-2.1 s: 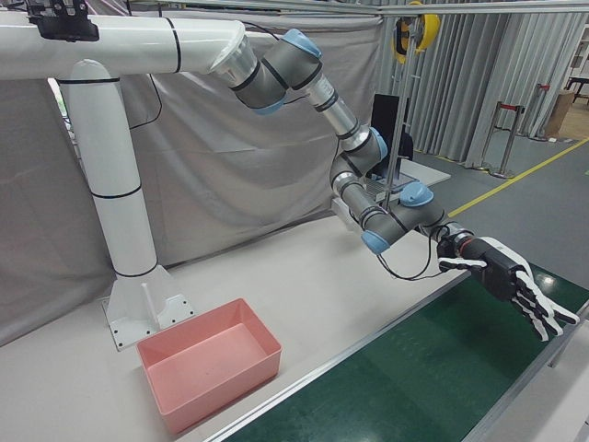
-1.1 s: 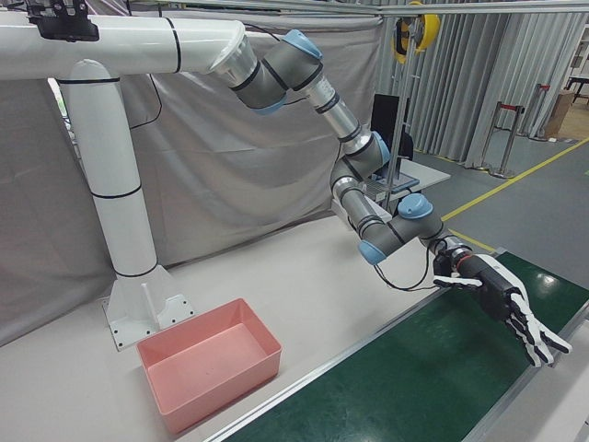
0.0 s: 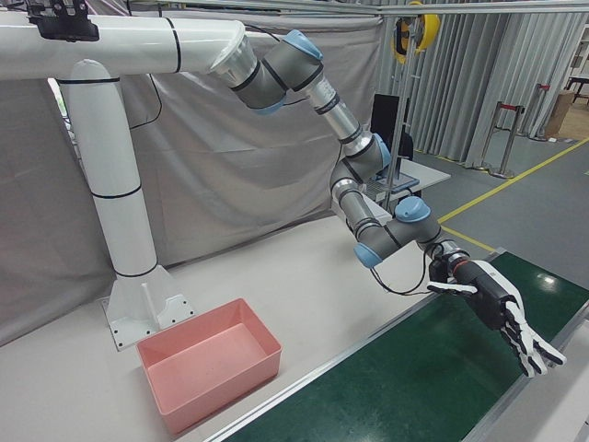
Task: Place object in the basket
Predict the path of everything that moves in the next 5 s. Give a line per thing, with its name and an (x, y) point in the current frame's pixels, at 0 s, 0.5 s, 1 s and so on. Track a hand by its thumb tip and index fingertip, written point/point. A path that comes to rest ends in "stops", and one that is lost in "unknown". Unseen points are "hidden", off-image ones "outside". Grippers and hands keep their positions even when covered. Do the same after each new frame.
drink bottle with yellow cap: hidden hidden hidden hidden hidden hidden hidden hidden (288, 440) (301, 436) (324, 427)
five-fingered robot hand: (428, 285)/(564, 361) (430, 288)/(565, 363) (433, 290)/(566, 365) (433, 290)/(566, 365) (432, 289)/(566, 365) (428, 292)/(563, 370) (412, 301)/(539, 383) (381, 317)/(487, 407) (349, 334)/(436, 431) (334, 340)/(410, 440) (334, 338)/(408, 440)

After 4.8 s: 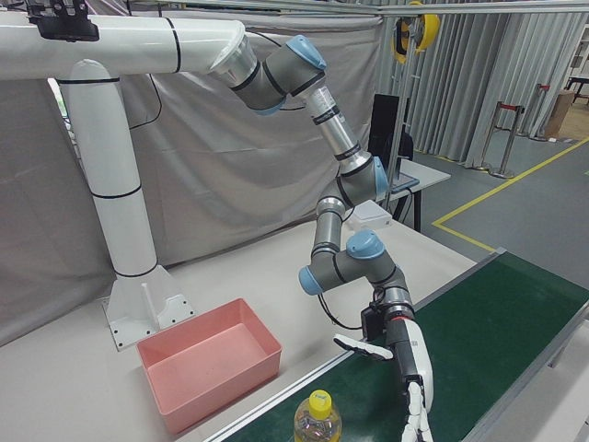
drink bottle with yellow cap: (318, 431) (340, 417) (354, 404) (364, 391) (363, 379) (280, 377) (231, 369) (200, 360) (169, 350) (174, 357) (179, 364)
five-fingered robot hand: (335, 338)/(410, 440) (333, 338)/(404, 440) (336, 347)/(389, 426) (341, 358)/(372, 406) (335, 366)/(346, 387) (256, 355)/(260, 386) (214, 343)/(210, 378) (189, 331)/(178, 366) (164, 320)/(145, 355) (165, 305)/(139, 358) (166, 290)/(133, 360)

